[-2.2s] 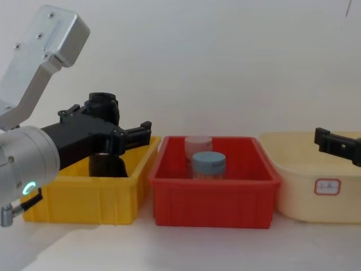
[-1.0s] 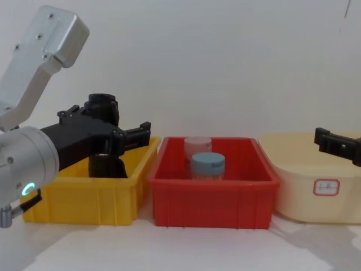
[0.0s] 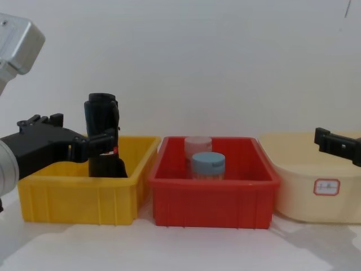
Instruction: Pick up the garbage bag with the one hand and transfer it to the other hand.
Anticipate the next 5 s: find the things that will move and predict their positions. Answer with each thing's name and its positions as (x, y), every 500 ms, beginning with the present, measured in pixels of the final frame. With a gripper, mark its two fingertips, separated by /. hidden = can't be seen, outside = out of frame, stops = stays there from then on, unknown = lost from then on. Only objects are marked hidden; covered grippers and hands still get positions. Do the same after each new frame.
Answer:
black garbage bag roll: (104, 153) (104, 153) (104, 153) (104, 153) (105, 152) (110, 122) (122, 71) (166, 50) (219, 60) (259, 69) (288, 73)
left gripper: (111, 139)/(58, 121) (117, 138)/(67, 122) (123, 136)/(77, 122) (127, 134)/(85, 123) (125, 130)/(95, 122) (126, 98)/(103, 91) (138, 46)/(115, 39) (180, 24)/(158, 17) (233, 33)/(212, 29) (274, 41)/(251, 37) (305, 43)/(280, 40)

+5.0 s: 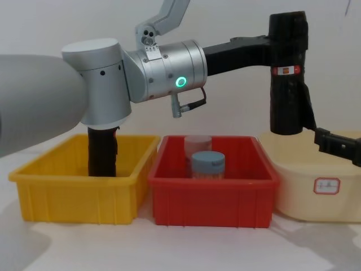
black garbage bag roll: (288, 73) (286, 78) (286, 79) (285, 80) (285, 81) (285, 81) (285, 81) (285, 81) (285, 81) (286, 81) (291, 82)
left gripper: (305, 43)/(280, 40) (303, 48)/(278, 44) (303, 49)/(277, 45) (303, 49)/(277, 45) (303, 50)/(276, 46) (303, 50)/(276, 46) (303, 50)/(276, 46) (303, 50)/(276, 46) (303, 50)/(276, 46) (304, 50)/(276, 46) (307, 51)/(274, 46)
right gripper: (319, 137)/(360, 124) (319, 137)/(360, 124) (310, 136)/(355, 124) (301, 136)/(350, 124) (292, 135)/(344, 124) (279, 132)/(330, 123) (267, 128)/(317, 121) (257, 123)/(307, 116) (256, 124)/(300, 117) (258, 126)/(295, 120) (264, 126)/(296, 120)

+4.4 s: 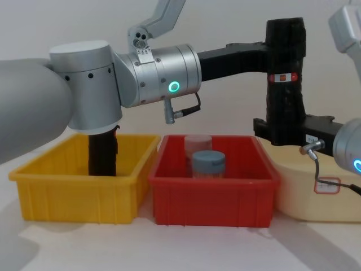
black garbage bag roll: (285, 81) (290, 82) (295, 82) (306, 83) (336, 81) hidden hidden hidden hidden hidden hidden
left gripper: (303, 50)/(276, 46) (306, 51)/(274, 46) (309, 51)/(272, 45) (312, 51)/(271, 45) (312, 51)/(271, 45) (312, 51)/(271, 45) (304, 50)/(263, 44) (284, 46)/(241, 40) (231, 39)/(187, 31) (185, 33)/(137, 22) (164, 30)/(114, 18)
right gripper: (257, 126)/(295, 120) (262, 126)/(296, 120) (268, 125)/(296, 120) (281, 124)/(304, 120) (321, 117)/(339, 114) (360, 105)/(360, 104) outside outside (344, 62)/(360, 62) (309, 76)/(349, 71) (266, 111)/(314, 99)

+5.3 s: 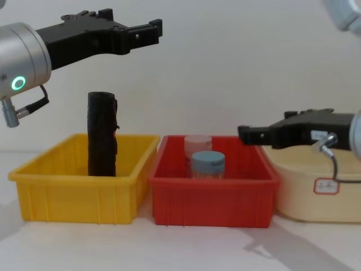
toothpick jar with blue lid: (208, 180) (208, 180) (208, 180) (208, 180) (208, 180) (208, 180) (208, 180) (208, 179) (205, 175) (210, 155) (230, 133)
right gripper: (241, 134)/(288, 119) (217, 154)/(262, 138) (199, 159)/(244, 146) (189, 162)/(232, 150) (190, 162)/(232, 151) (192, 161)/(231, 151) (189, 167)/(228, 156) (187, 170)/(223, 159) (189, 164)/(215, 156) (198, 140)/(217, 136) (221, 112)/(240, 109)

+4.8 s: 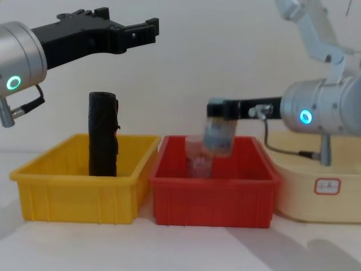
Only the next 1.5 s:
toothpick jar with blue lid: (221, 128) (243, 141) (266, 153) (289, 166)
right gripper: (209, 110)/(228, 107) (239, 115)/(259, 112) (268, 119)/(289, 116) (298, 124)/(319, 121)

